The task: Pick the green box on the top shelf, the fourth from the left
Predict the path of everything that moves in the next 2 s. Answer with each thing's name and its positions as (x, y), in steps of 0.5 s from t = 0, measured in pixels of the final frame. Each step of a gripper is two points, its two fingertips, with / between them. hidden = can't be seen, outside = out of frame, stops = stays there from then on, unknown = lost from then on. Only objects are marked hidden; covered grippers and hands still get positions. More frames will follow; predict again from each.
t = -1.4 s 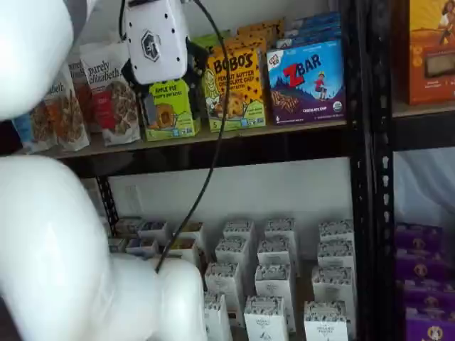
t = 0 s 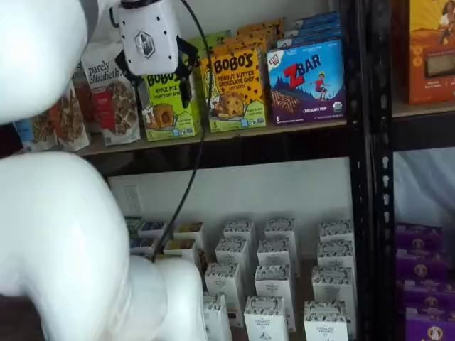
white gripper with black fingers: (141, 113)/(186, 108) (143, 103)/(184, 99) (148, 103)/(187, 99) (152, 102)/(189, 97) (156, 101)/(192, 96)

